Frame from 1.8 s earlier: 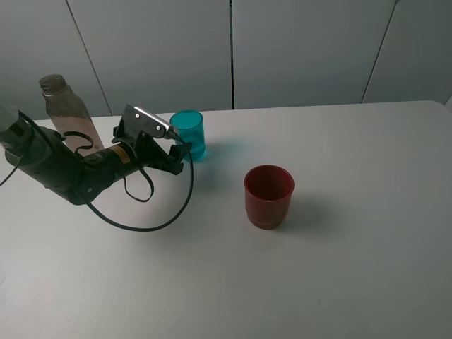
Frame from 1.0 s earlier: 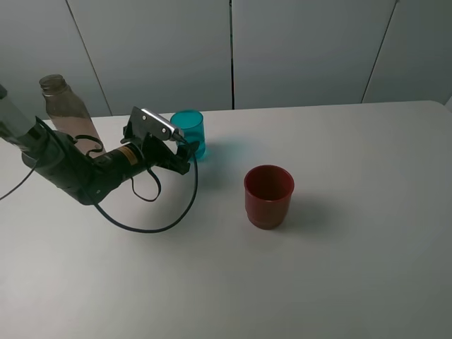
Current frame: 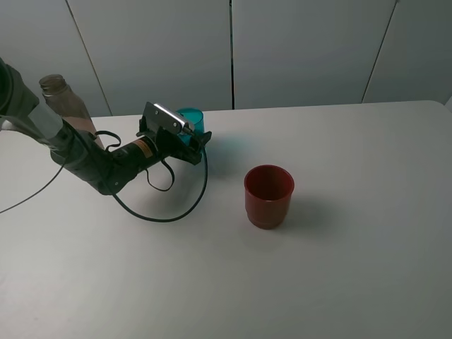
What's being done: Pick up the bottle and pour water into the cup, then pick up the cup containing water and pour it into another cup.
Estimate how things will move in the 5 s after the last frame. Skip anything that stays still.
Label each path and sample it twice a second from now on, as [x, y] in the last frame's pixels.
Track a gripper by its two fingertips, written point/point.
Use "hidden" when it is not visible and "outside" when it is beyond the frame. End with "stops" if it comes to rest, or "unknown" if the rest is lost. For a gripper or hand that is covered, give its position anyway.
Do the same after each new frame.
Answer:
teal translucent cup: [189, 133] [190, 132] [191, 129] [188, 118] [185, 106] [191, 109] [206, 124] [220, 139] [225, 142] [225, 141] [229, 143]
black robot gripper: [212, 132]/[178, 120] [211, 132]/[180, 121] [211, 130]/[181, 119] [209, 120]/[179, 108] [208, 111]/[177, 98] [216, 117]/[183, 99] [231, 139]/[207, 111] [242, 160]/[228, 123] [245, 167]/[235, 127] [242, 167]/[237, 127] [244, 168]/[241, 127]

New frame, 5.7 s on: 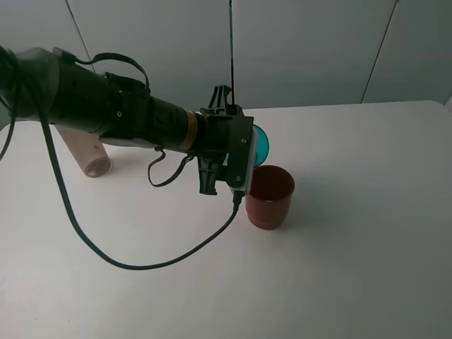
teal translucent cup: [237, 145] [241, 145] [237, 141] [239, 140] [244, 139] [245, 138] [245, 138] [245, 137] [244, 134] [251, 129] [257, 133]
black robot gripper: [246, 169]/[246, 128] [249, 169]/[252, 128] [244, 165]/[249, 124] [245, 164]/[253, 122] [248, 162]/[261, 122] [248, 161]/[263, 121] [246, 160]/[265, 122] [245, 159]/[265, 123] [243, 156]/[264, 121] [248, 151]/[271, 116] [251, 154]/[276, 121]

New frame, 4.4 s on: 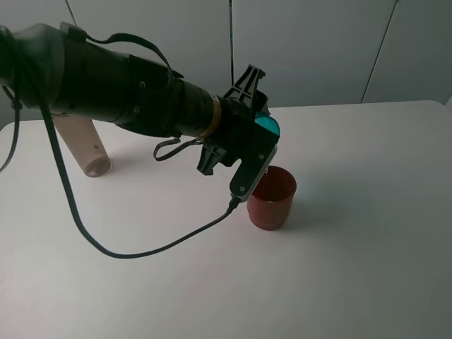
teal translucent cup: [250, 128] [256, 133] [257, 131] [259, 130] [260, 129] [259, 126] [261, 125] [259, 124] [258, 109] [241, 96] [204, 96]
black robot gripper: [248, 150]/[270, 114] [251, 154]/[275, 121] [250, 152]/[277, 120] [250, 149]/[280, 119] [250, 146]/[283, 117] [248, 142]/[283, 114] [249, 142]/[285, 114] [251, 143]/[281, 110] [262, 130]/[272, 90] [258, 115]/[243, 77] [224, 105]/[198, 82]

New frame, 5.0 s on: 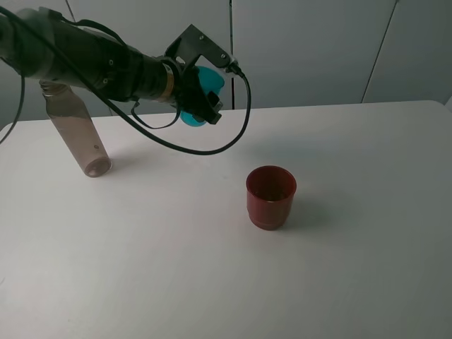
teal translucent cup: [201, 96] [214, 106] [225, 105] [228, 117] [230, 126] stops
black robot gripper: [222, 105]/[194, 83] [235, 111]/[206, 94] [246, 107]/[217, 95] [248, 118]/[219, 107] [251, 127]/[220, 114] [253, 127]/[219, 110] [251, 119]/[218, 102] [244, 103]/[210, 87] [228, 75]/[194, 59] [196, 44]/[160, 29] [103, 22]/[65, 9]

